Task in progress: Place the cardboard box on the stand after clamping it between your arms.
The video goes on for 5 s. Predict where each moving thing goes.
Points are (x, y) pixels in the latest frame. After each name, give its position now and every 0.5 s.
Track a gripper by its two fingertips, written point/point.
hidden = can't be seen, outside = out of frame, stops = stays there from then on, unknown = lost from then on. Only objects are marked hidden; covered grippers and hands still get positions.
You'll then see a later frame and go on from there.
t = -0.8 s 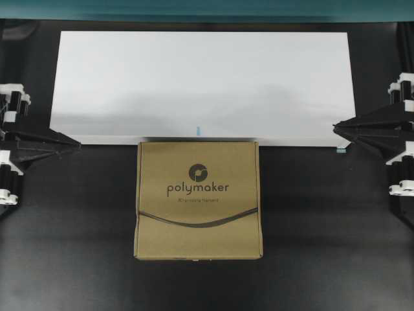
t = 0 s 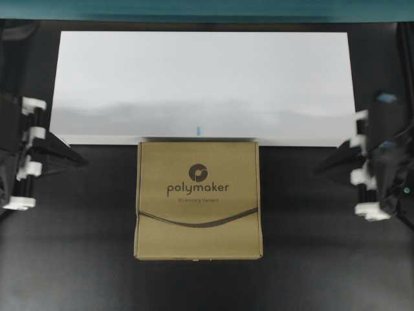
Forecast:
brown cardboard box: (199, 201) (199, 201) (199, 201) (198, 201) (195, 203) (195, 194) (195, 178) (194, 161) (195, 139) (198, 110) (201, 82)
robot's left gripper: (92, 159)/(91, 164) (102, 163)/(99, 195) (126, 173)/(124, 213) (149, 178)/(148, 217) (154, 179)/(154, 218) (143, 163)/(145, 206) (143, 155)/(146, 199) (149, 134)/(149, 178) (146, 105)/(149, 146) (147, 55)/(155, 94) (153, 37)/(165, 73)
robot's right gripper: (312, 177)/(312, 171) (289, 209)/(290, 177) (274, 228)/(274, 189) (249, 228)/(249, 189) (248, 229)/(248, 190) (252, 223)/(252, 180) (255, 213)/(252, 168) (253, 198)/(250, 154) (242, 166)/(241, 123) (240, 125)/(243, 85) (245, 102)/(248, 63)

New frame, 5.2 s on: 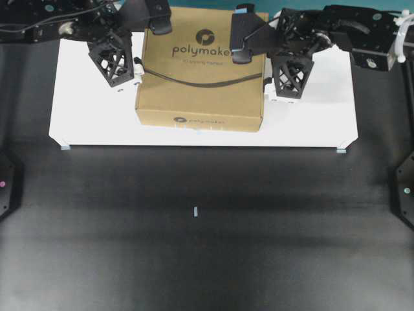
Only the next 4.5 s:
robot's left gripper: (153, 36)/(164, 72) (143, 39)/(155, 74) (132, 40)/(142, 77) (111, 44)/(119, 89) (76, 92)/(78, 142) (61, 95)/(62, 145) (53, 99)/(53, 148) (56, 104)/(56, 152) (56, 104)/(56, 152) unknown
robot's right gripper: (246, 95)/(248, 56) (250, 95)/(253, 56) (263, 91)/(269, 52) (275, 102)/(285, 59) (310, 144)/(314, 93) (340, 158)/(340, 106) (351, 165)/(348, 114) (353, 168)/(350, 118) (353, 168)/(350, 119) unknown

